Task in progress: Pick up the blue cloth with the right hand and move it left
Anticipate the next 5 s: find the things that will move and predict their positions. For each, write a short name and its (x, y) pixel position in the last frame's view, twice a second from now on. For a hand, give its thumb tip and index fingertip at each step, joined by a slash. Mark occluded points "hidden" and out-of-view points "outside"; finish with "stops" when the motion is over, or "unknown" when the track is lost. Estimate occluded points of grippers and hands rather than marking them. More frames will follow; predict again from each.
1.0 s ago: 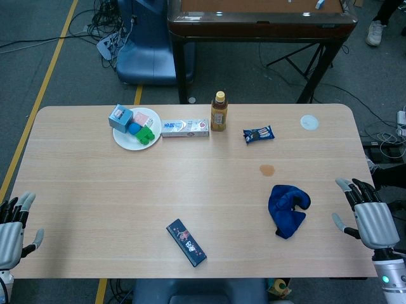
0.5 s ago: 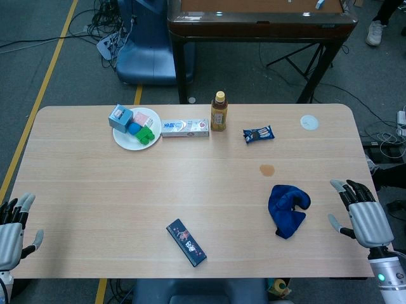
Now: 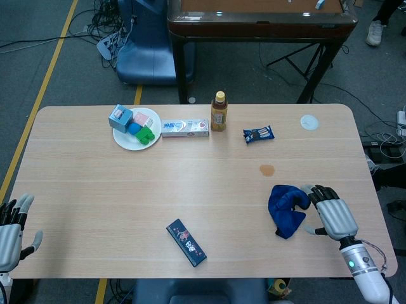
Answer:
blue cloth: (287, 210) (287, 210) (287, 210) (287, 205) (281, 185) (274, 177) (266, 179) (258, 182) (267, 178) (265, 179) (255, 181)
left robot hand: (41, 232)/(32, 196) (40, 232)/(32, 196) (39, 233)/(32, 198) (37, 234)/(29, 198) (37, 234)/(29, 199) (37, 235)/(29, 199) (39, 235)/(31, 199) (35, 237)/(27, 202) stops
right robot hand: (304, 227)/(302, 187) (289, 226)/(283, 189) (282, 229)/(274, 193) (282, 207)/(279, 186) (277, 181)/(277, 166) (268, 172)/(268, 158) (260, 174)/(259, 160) (252, 176)/(250, 162) (264, 170)/(263, 156) (260, 171)/(260, 158) (247, 175)/(247, 161)

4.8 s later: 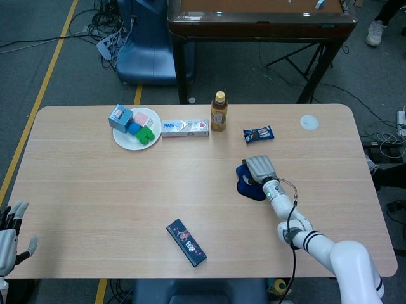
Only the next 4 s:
blue cloth: (252, 182) (259, 180) (264, 179) (258, 183) (235, 204) (242, 212) (242, 214) stops
left robot hand: (35, 237)/(27, 203) (35, 238)/(27, 203) (35, 238)/(27, 203) (35, 238)/(27, 204) (33, 239)/(24, 204) (36, 238)/(28, 203) (37, 236)/(29, 201) (41, 234)/(34, 198) (47, 232)/(41, 196)
right robot hand: (244, 177)/(243, 163) (253, 172)/(253, 159) (259, 170)/(259, 157) (251, 177)/(251, 163) (227, 201)/(223, 185) (238, 214)/(231, 195) (256, 214)/(245, 184) (286, 213)/(277, 175) (315, 215)/(313, 174)

